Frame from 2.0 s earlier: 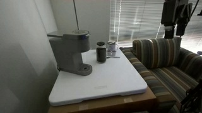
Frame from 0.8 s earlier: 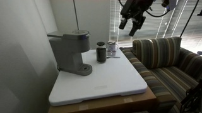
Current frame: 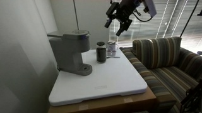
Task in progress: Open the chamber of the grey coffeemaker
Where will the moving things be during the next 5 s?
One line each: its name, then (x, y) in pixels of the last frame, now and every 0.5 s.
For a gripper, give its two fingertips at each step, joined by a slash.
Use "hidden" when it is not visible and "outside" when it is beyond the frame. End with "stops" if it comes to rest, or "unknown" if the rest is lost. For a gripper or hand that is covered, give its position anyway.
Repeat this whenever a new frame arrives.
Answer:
gripper: (117, 36)/(107, 29) (112, 39)/(103, 36) (108, 36)/(99, 35) (100, 38)/(92, 38) (100, 38)/(97, 39) (95, 38)/(95, 38) (92, 39)/(91, 39) (91, 39)/(90, 39) (91, 39)/(91, 39) (91, 37)/(90, 37) (90, 32)/(90, 32)

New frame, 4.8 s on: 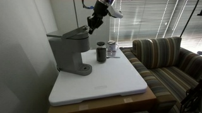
grey coffeemaker lid: (76, 32) (76, 32) (75, 32) (74, 31) (74, 30) (74, 29) (74, 29) (74, 30) (75, 30) stops
gripper: (90, 34)/(90, 34) (88, 31)/(88, 31) (87, 32)/(87, 32) (86, 31)/(86, 31) (85, 29)/(85, 28) (84, 27)/(84, 27) (84, 22)/(84, 22) (83, 19)/(83, 19) (85, 19)/(85, 19) (94, 22)/(94, 22) (89, 25)/(89, 25)

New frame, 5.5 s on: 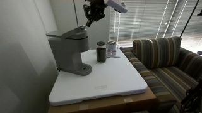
gripper: (88, 26)/(88, 26) (93, 28)/(93, 28) (90, 31)/(90, 31) (88, 31)/(87, 31) (86, 31)/(86, 31) (85, 28)/(85, 28) (83, 26)/(83, 26) (80, 19)/(80, 19) (78, 16)/(78, 16) (88, 18)/(88, 18) (88, 26)/(88, 25)

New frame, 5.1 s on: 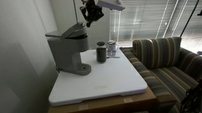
gripper: (87, 26)/(87, 26) (85, 26)/(85, 26) (85, 26)/(84, 26) (84, 25)/(83, 25) (83, 23)/(83, 23) (82, 22)/(81, 22) (81, 20)/(80, 20) (79, 18)/(79, 18) (78, 14)/(78, 14) (77, 13)/(77, 13) (78, 11)/(77, 11)

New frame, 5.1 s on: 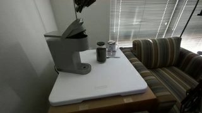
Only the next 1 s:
gripper: (79, 11)/(77, 11) (89, 4)/(79, 1) outside

